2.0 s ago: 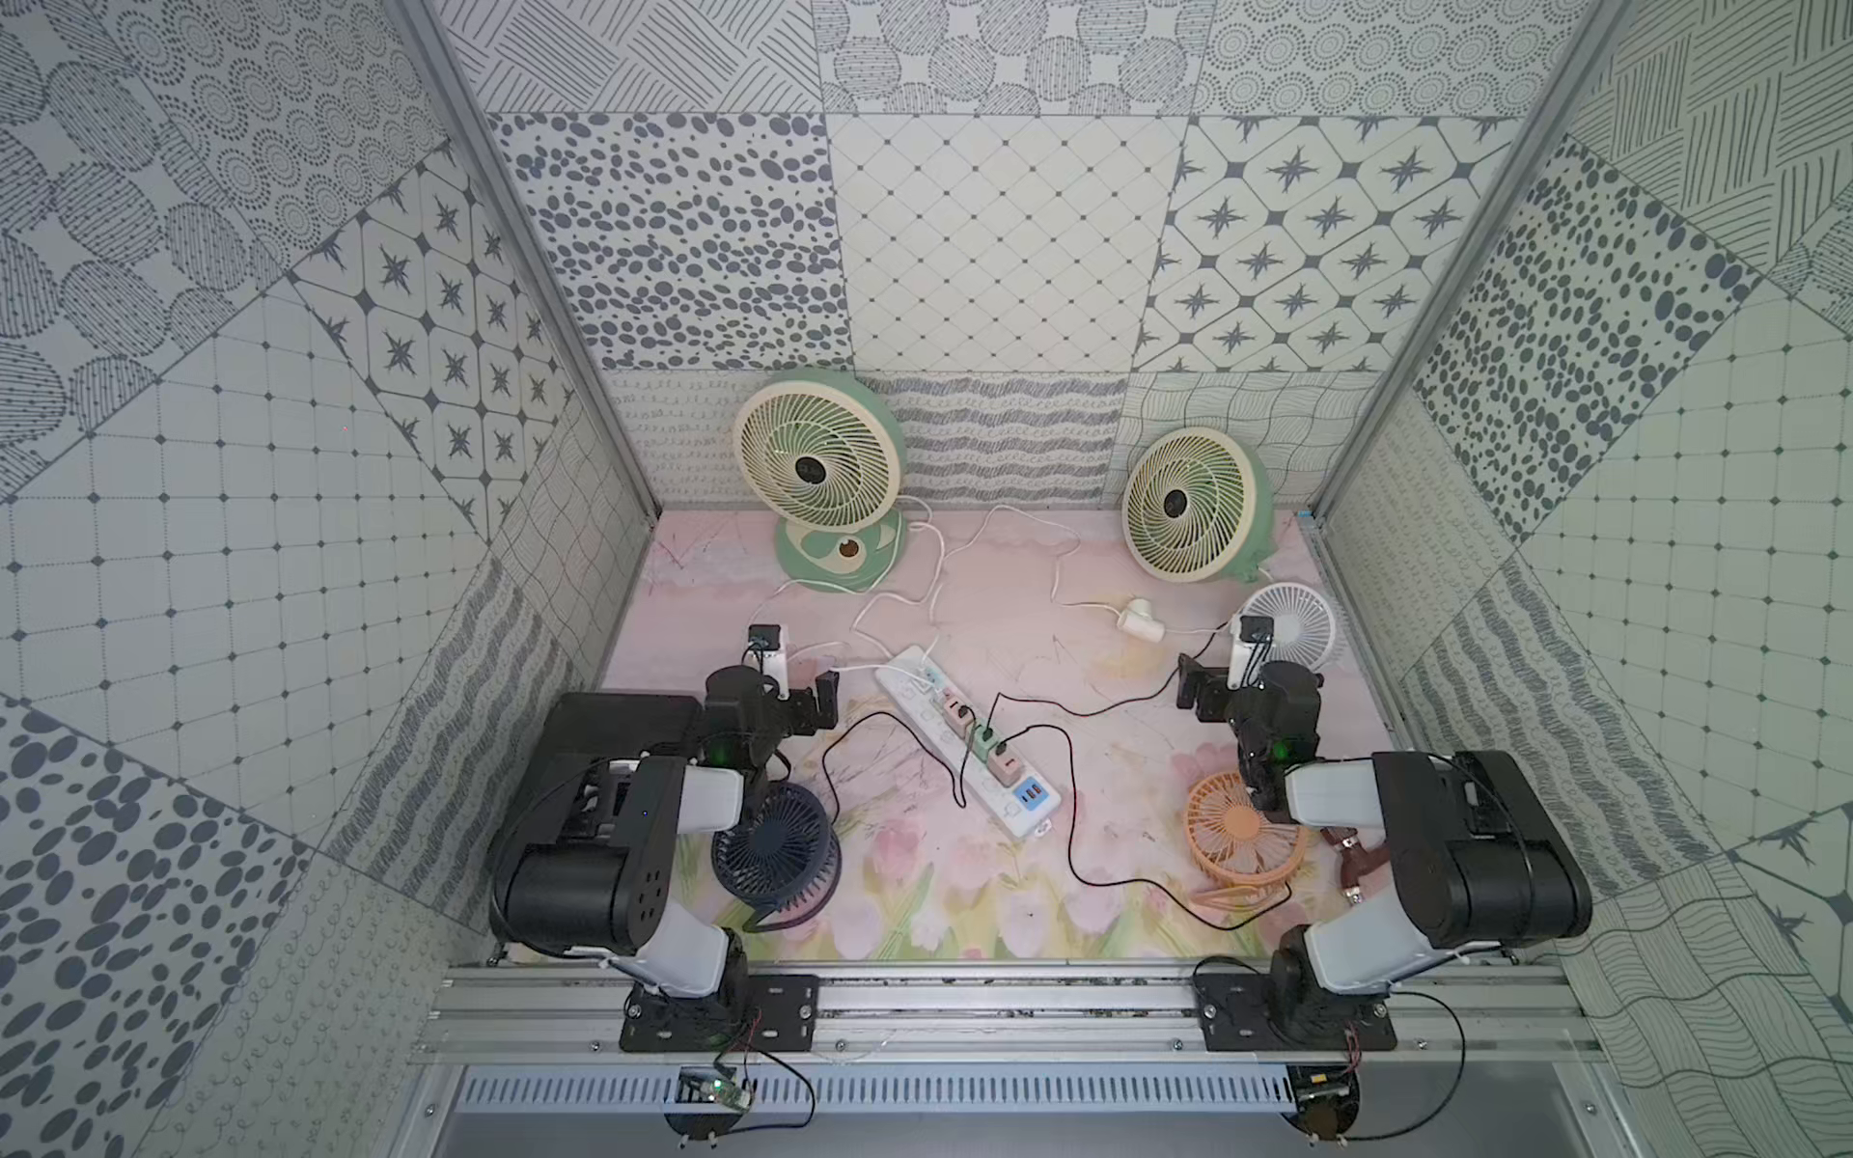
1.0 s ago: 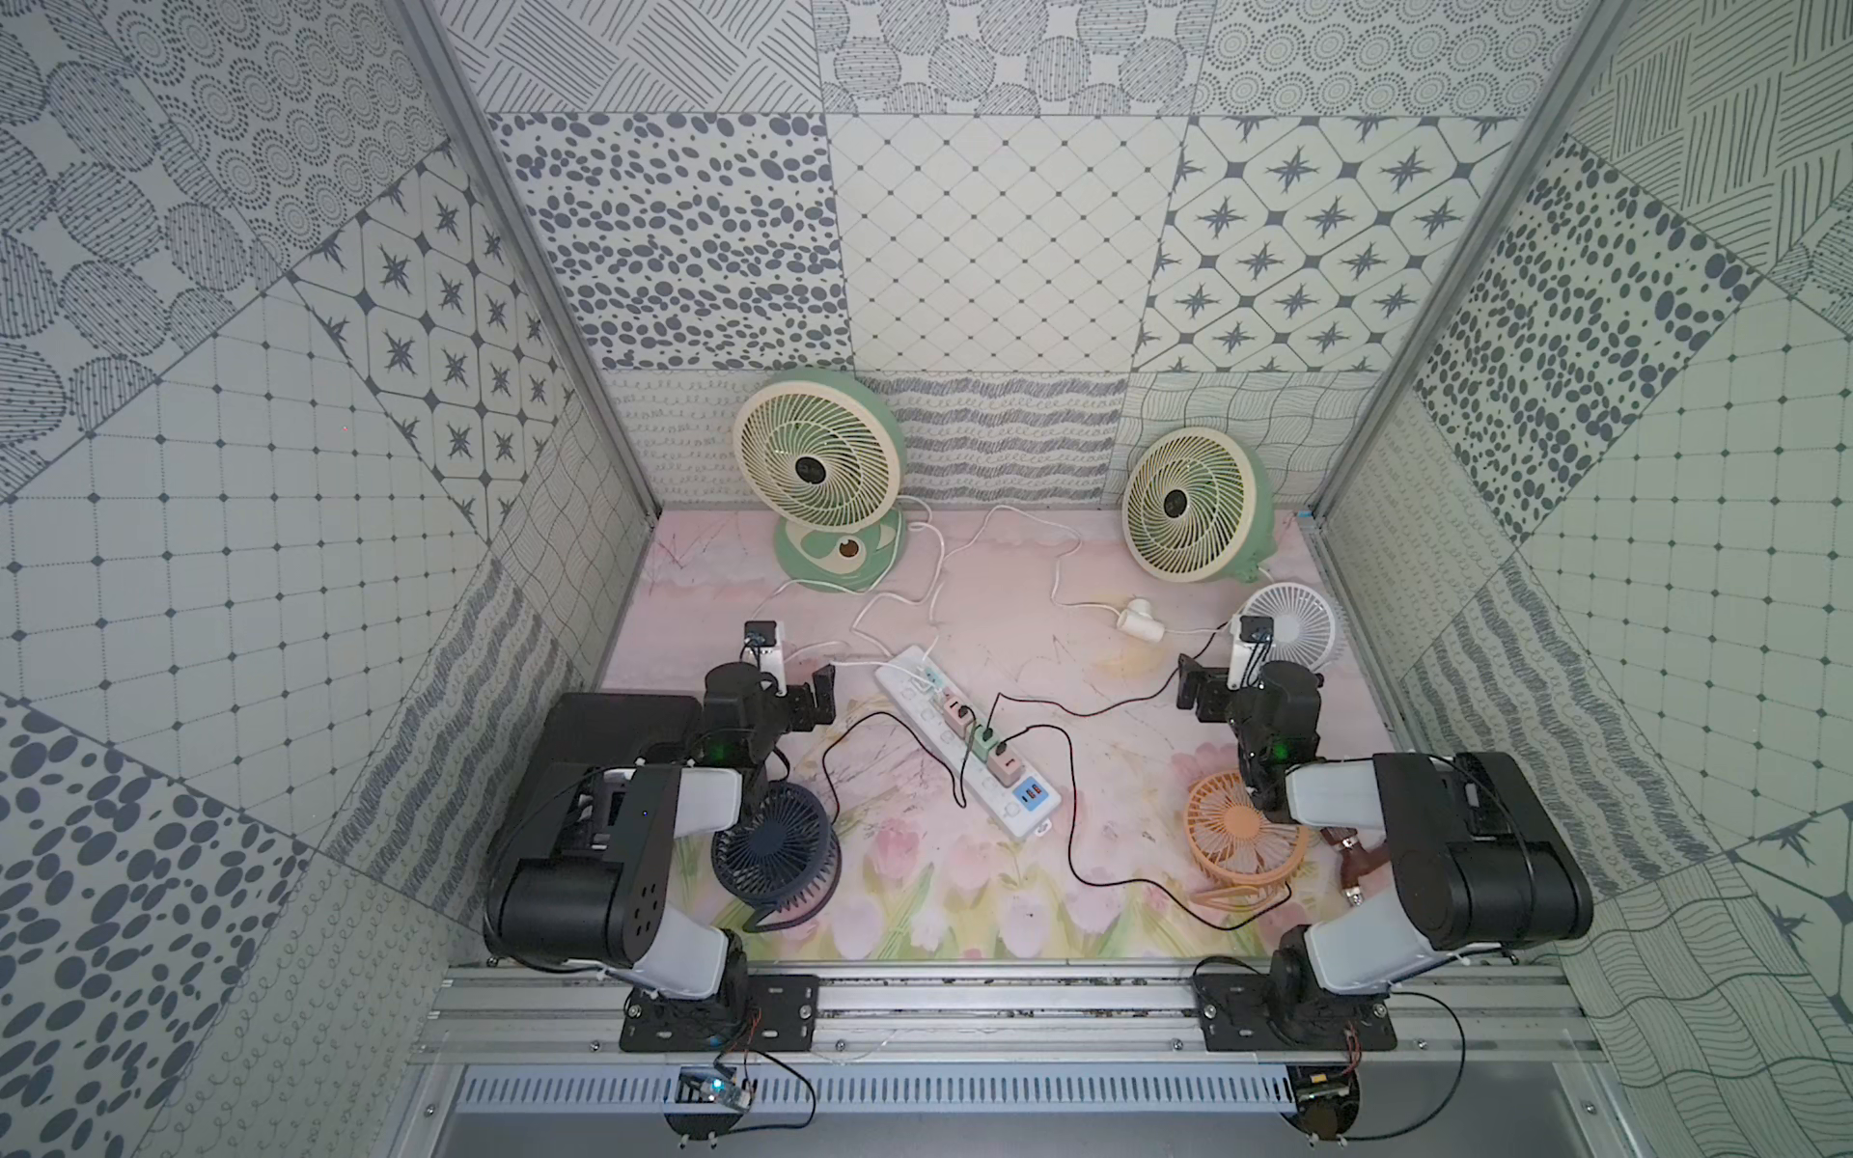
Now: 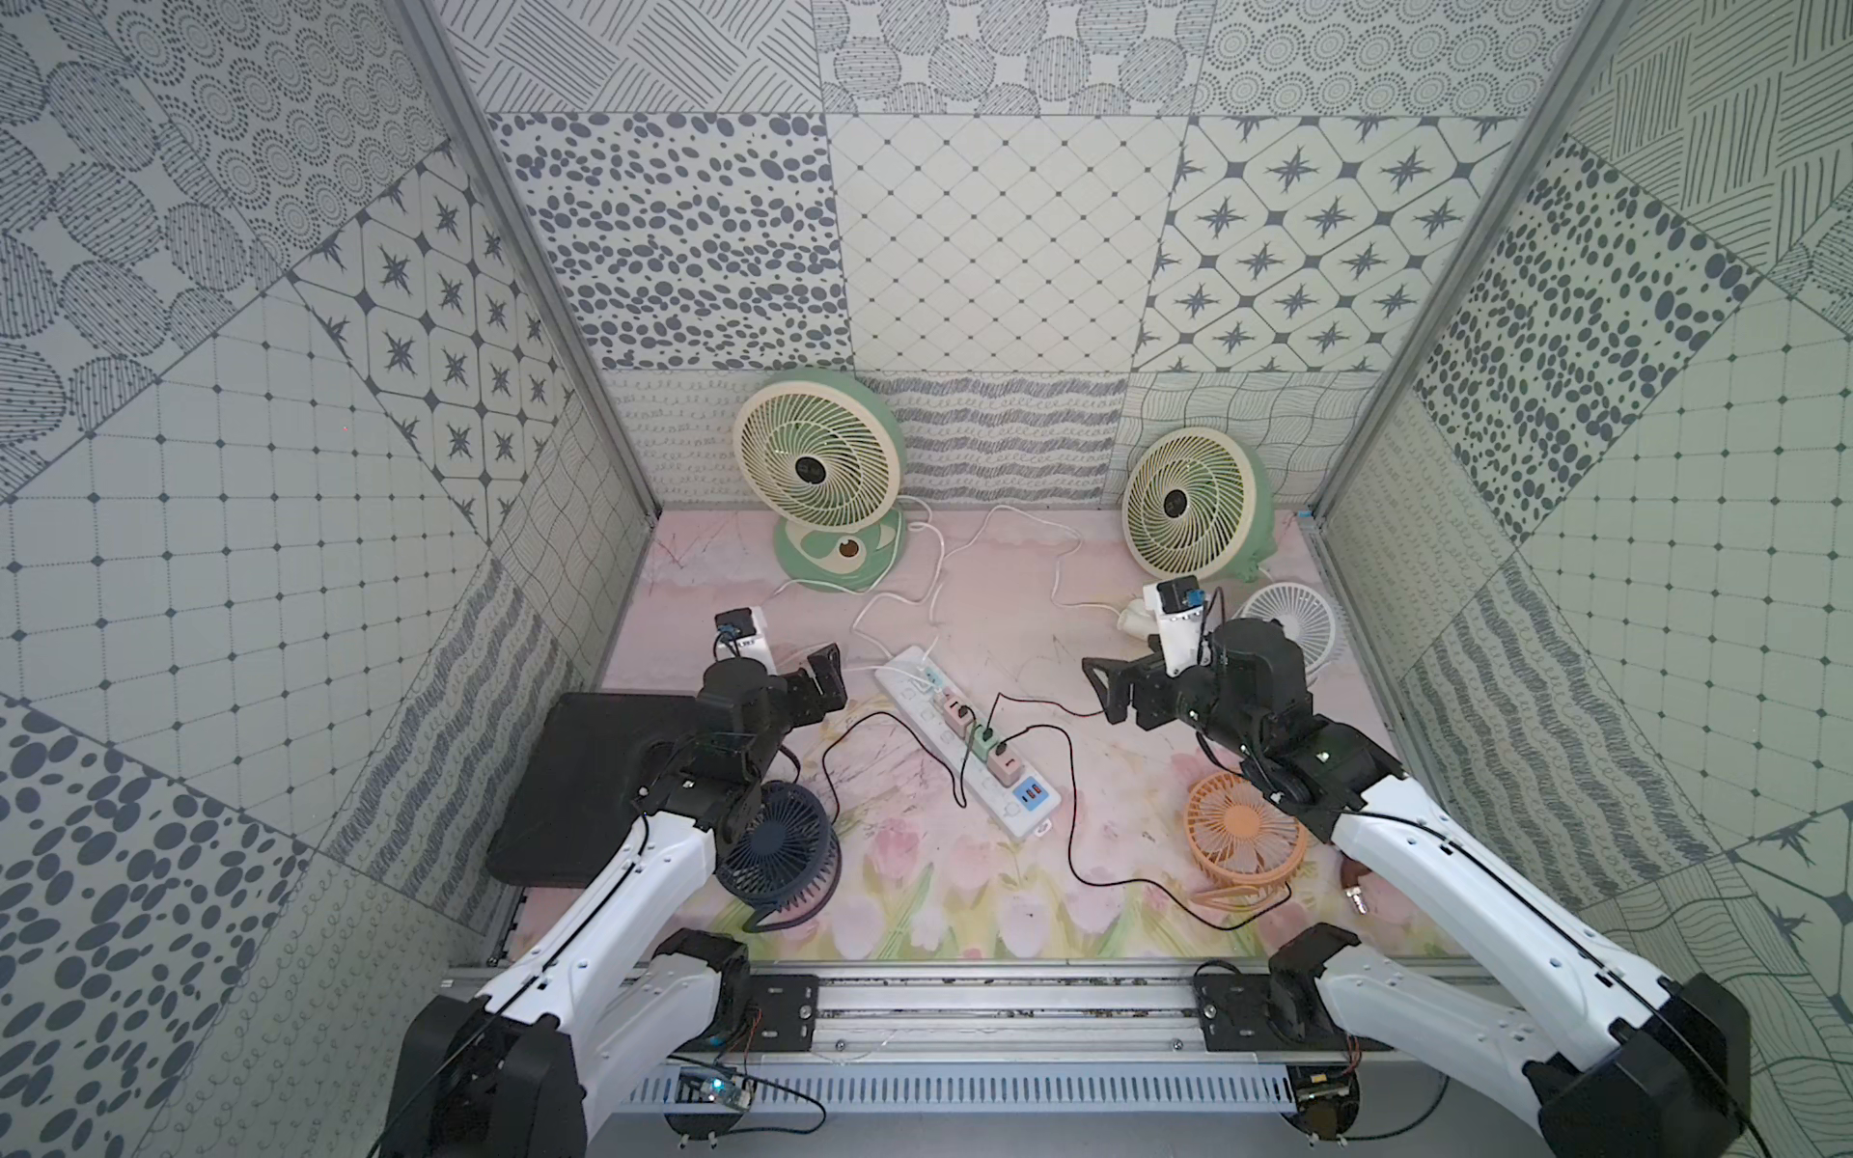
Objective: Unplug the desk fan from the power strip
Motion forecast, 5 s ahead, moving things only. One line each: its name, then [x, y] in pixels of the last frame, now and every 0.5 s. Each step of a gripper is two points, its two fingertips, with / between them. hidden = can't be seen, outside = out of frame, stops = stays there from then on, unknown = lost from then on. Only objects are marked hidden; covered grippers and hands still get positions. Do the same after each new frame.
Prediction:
left gripper: [834, 643]/[843, 698] [880, 686]/[875, 728] [906, 730]/[891, 759] [942, 752]/[922, 769] [970, 760]/[951, 770] stops
right gripper: [1083, 660]/[1112, 718] [993, 761]/[1033, 810] [992, 776]/[1026, 823] [993, 777]/[1023, 821] [995, 769]/[1022, 817] [994, 769]/[1022, 821] [995, 774]/[1024, 827] [1000, 760]/[1029, 812] [1001, 759]/[1030, 808] [999, 761]/[1028, 813] [1014, 755]/[1038, 806]

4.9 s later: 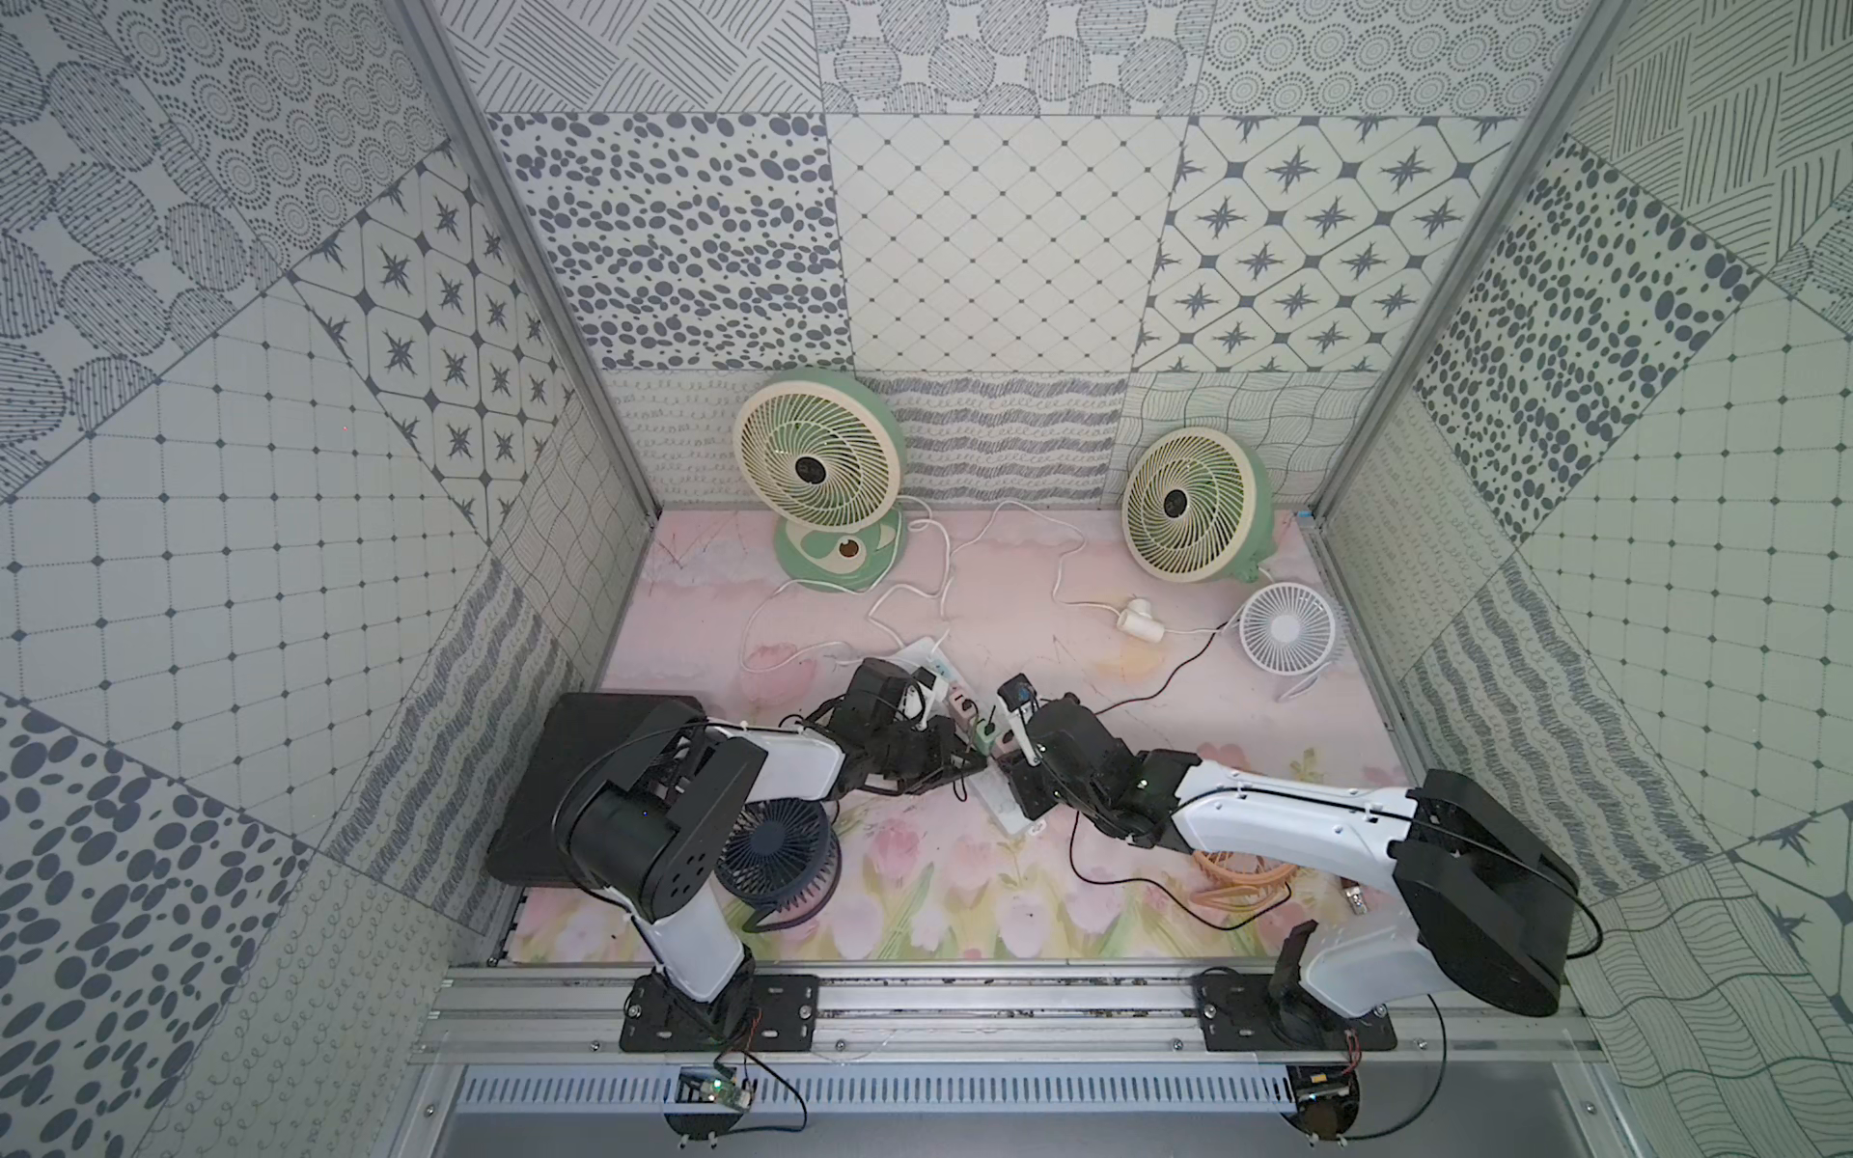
small pinkish-brown plug: hidden [1123, 712] [1121, 747] [1117, 762] [1109, 747] hidden hidden hidden hidden hidden hidden
right gripper: [1002, 761]/[1028, 813] [1093, 714]/[1106, 757] [1123, 732]/[1128, 765] [1121, 742]/[1122, 779] [1118, 727]/[1123, 770] [1038, 744]/[1063, 787] [985, 743]/[1019, 787] [971, 730]/[1002, 776] stops

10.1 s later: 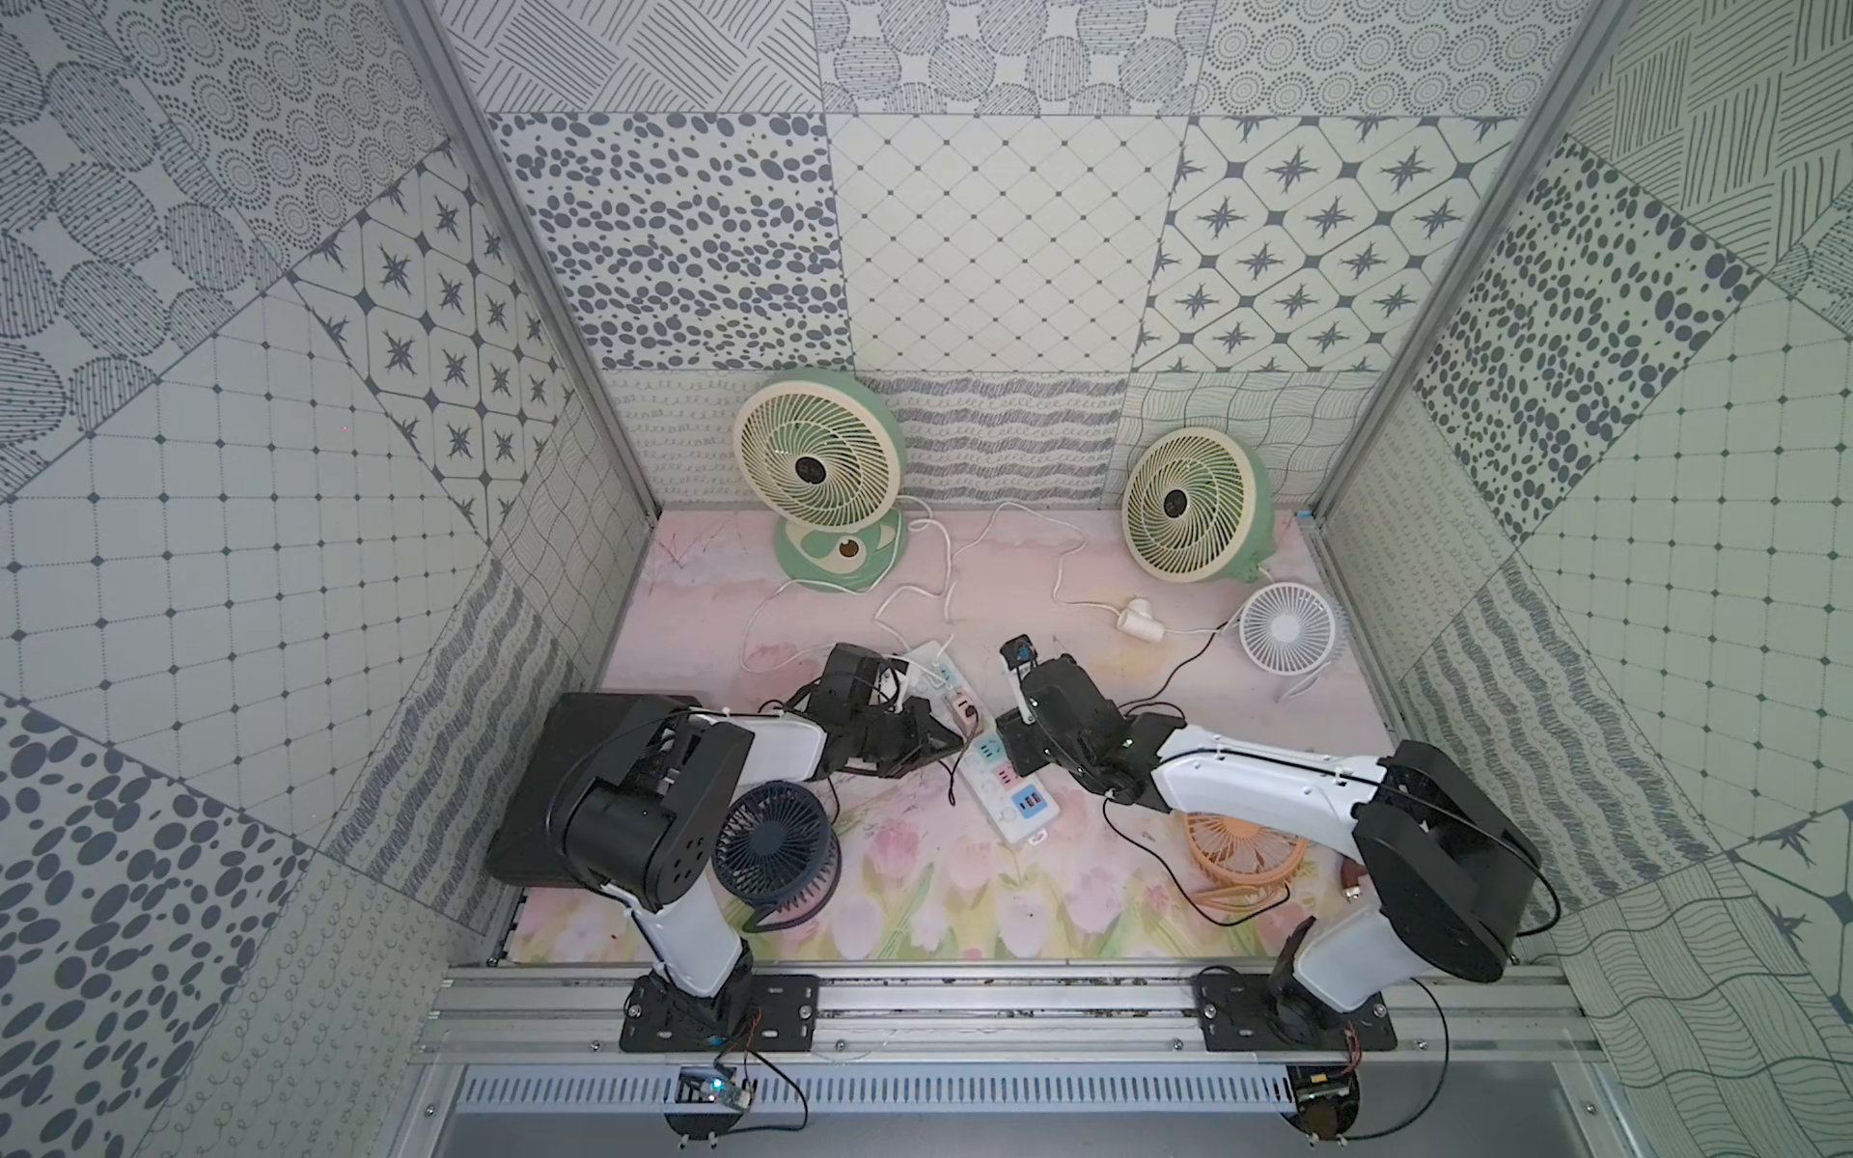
right gripper: [999, 721]/[1019, 773] [1044, 687]/[1064, 738] [1134, 640]/[1136, 683] [1166, 641]/[1164, 682] [1164, 628]/[1161, 669] [1167, 617]/[1167, 660] [1051, 675]/[1086, 718] [994, 712]/[1036, 752] [961, 730]/[1002, 767] [961, 723]/[995, 767] [958, 724]/[987, 773]

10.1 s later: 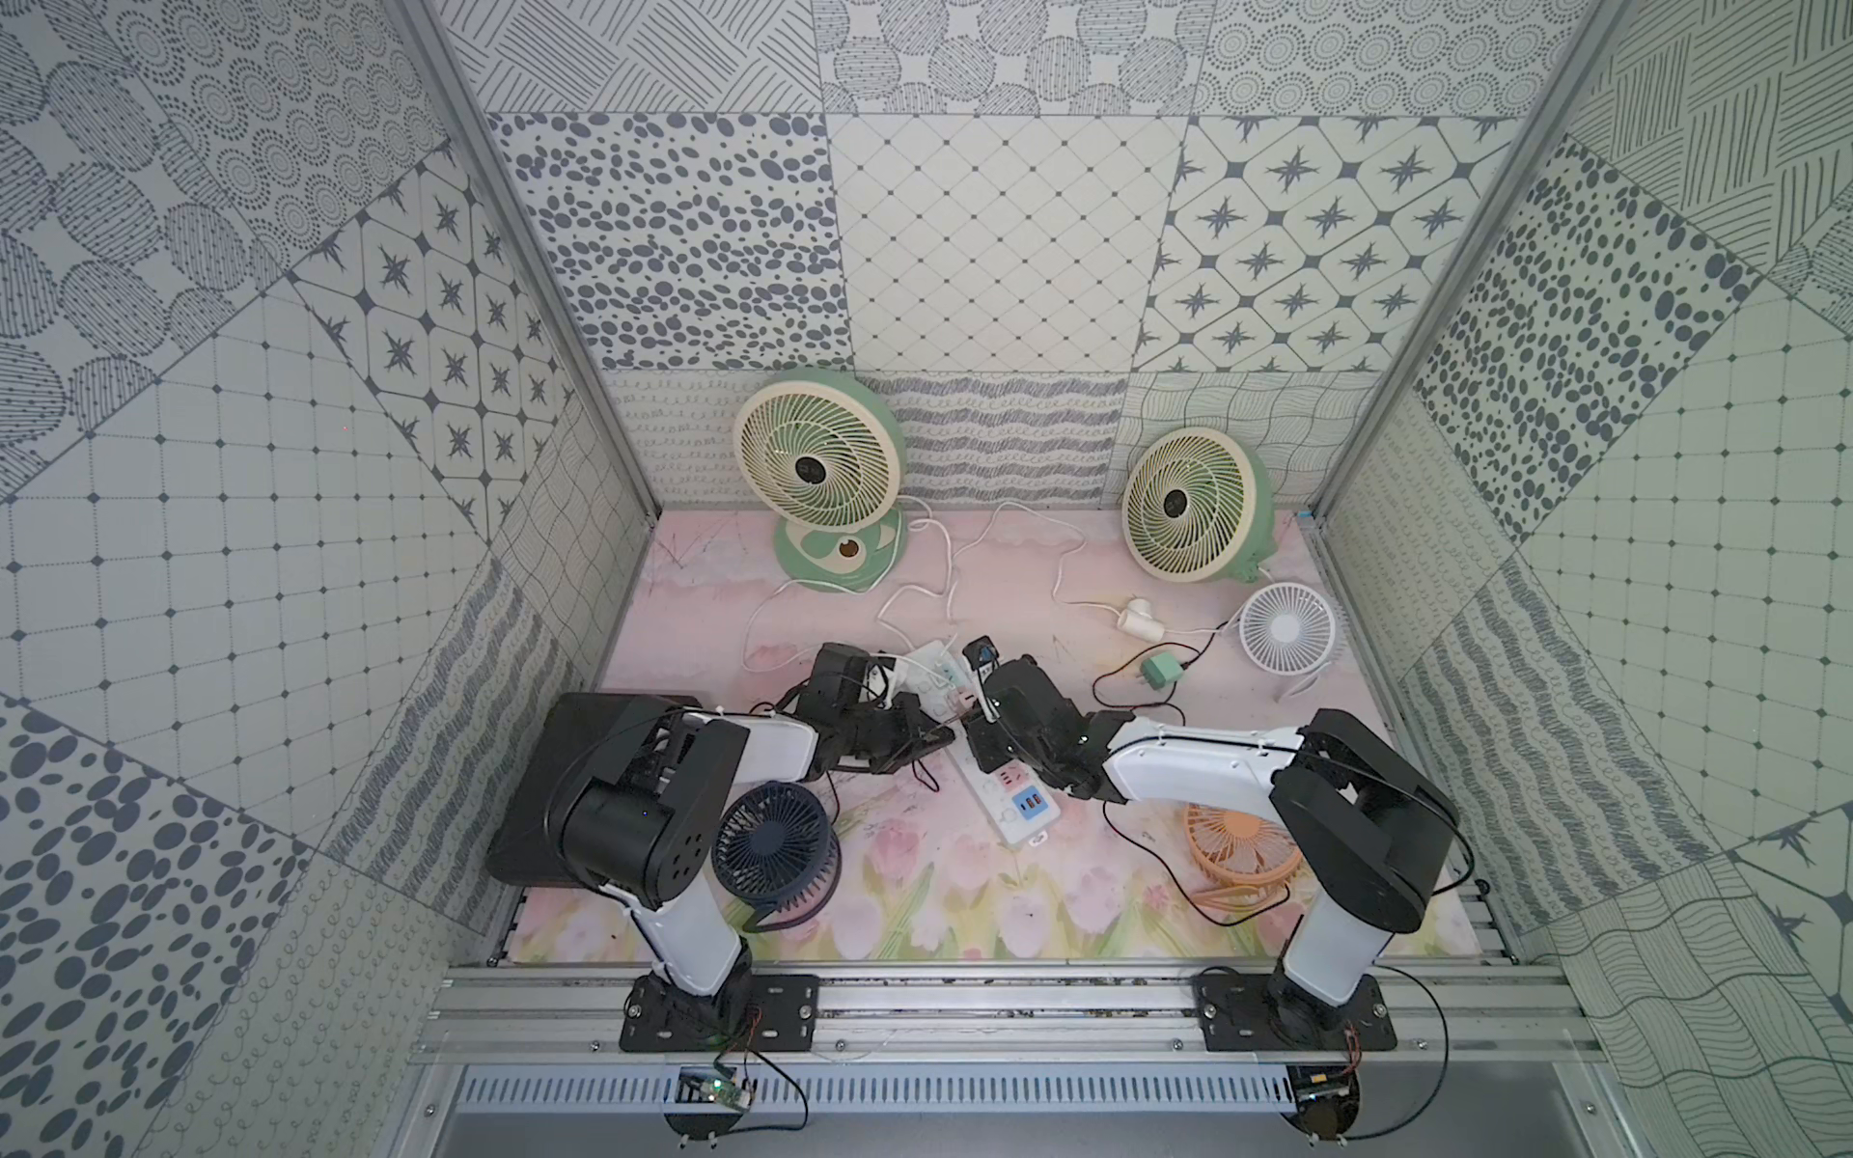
pink plug adapter: [970, 715] [970, 715] [970, 715] [970, 710] [954, 709] [902, 754] [874, 779] [866, 787] stops
left gripper: [955, 735]/[938, 750] [955, 735]/[938, 750] [955, 735]/[938, 750] [948, 728]/[931, 742] [919, 699]/[902, 715] [883, 682]/[869, 703] [860, 689]/[848, 712] [857, 698]/[845, 718] [866, 701]/[851, 721] [886, 703]/[871, 721] [901, 709]/[885, 725]
right gripper: [964, 721]/[984, 770] [964, 721]/[984, 770] [967, 718]/[987, 768] [964, 716]/[987, 766] [948, 717]/[982, 765] [895, 761]/[945, 795] [866, 790]/[918, 813] [866, 802]/[918, 822] [895, 764]/[944, 790] [924, 701]/[958, 744] [912, 687]/[938, 731]

